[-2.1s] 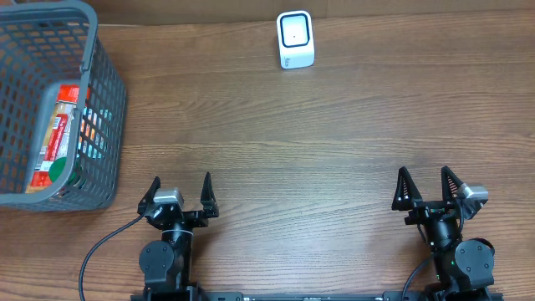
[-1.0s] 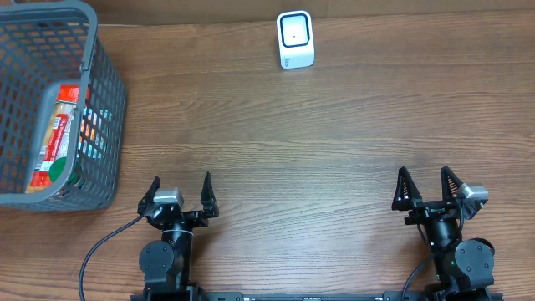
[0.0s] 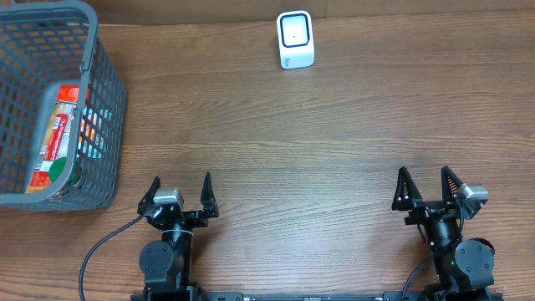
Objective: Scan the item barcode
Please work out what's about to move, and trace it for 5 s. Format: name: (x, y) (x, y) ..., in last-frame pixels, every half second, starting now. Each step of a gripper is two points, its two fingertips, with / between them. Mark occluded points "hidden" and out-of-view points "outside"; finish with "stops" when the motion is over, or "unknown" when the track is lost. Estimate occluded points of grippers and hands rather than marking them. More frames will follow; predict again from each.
robot's left gripper: (161, 179)/(204, 175) (161, 179)/(204, 175) (161, 179)/(204, 175) (159, 179)/(203, 176) (153, 190)/(202, 190) (172, 177)/(219, 177) (158, 108)/(158, 108) (25, 147)/(39, 103) (22, 179)/(40, 136) (35, 189)/(58, 151) (55, 198)/(78, 165)

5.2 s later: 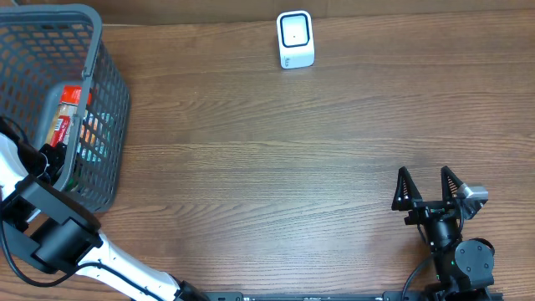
robot's left gripper: (58, 200)/(81, 168) (50, 194)/(77, 164) (54, 187)/(77, 165) (58, 191)/(82, 169) (60, 197)/(88, 168) (66, 196)/(87, 174) (55, 182)/(71, 165) outside/(14, 114) (14, 78)/(39, 59) (145, 48)/(174, 40) (243, 101)/(268, 94)

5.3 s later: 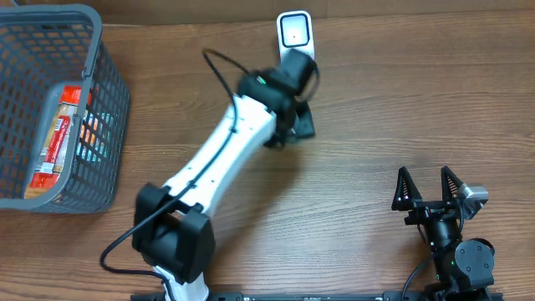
green-lidded jar: hidden hidden hidden hidden hidden (338, 156) (338, 156) (338, 156) (344, 164) (350, 171) (353, 174)
robot's left gripper: (284, 141)/(306, 135) (307, 178)/(324, 164) (329, 173)/(344, 156) (331, 176)/(348, 155) (331, 173)/(358, 143) (317, 103)/(332, 98) (307, 95)/(308, 95) (320, 134)/(324, 134) (331, 149)/(335, 149) (337, 160)/(341, 160) (244, 61)/(273, 60)

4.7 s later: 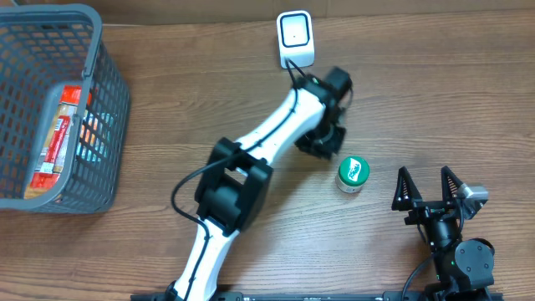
robot's left gripper: (323, 155)/(326, 156) (116, 23)/(162, 7) (17, 91)/(60, 60) (36, 118)/(75, 93) (58, 133)/(92, 115) (79, 133)/(109, 118) (84, 137)/(112, 124) (88, 143)/(114, 130) (94, 144)/(112, 136) (52, 112)/(73, 100) (29, 113)/(69, 89)

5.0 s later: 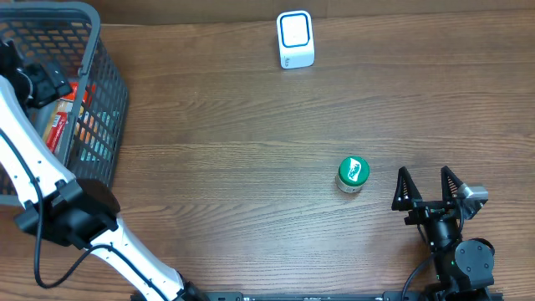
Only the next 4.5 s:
teal packet: (95, 135) (95, 135) (95, 135) (97, 134) (81, 116) (64, 91) (125, 96) (248, 127) (313, 176) (313, 176)
robot's left gripper: (29, 113)/(69, 89) (54, 126)/(89, 106) (83, 141)/(114, 124) (97, 142)/(114, 132) (87, 126)/(98, 119) (29, 85)/(44, 76) (111, 83)/(123, 79) (255, 125)/(264, 125) (307, 173)/(317, 174) (307, 170)/(318, 170)

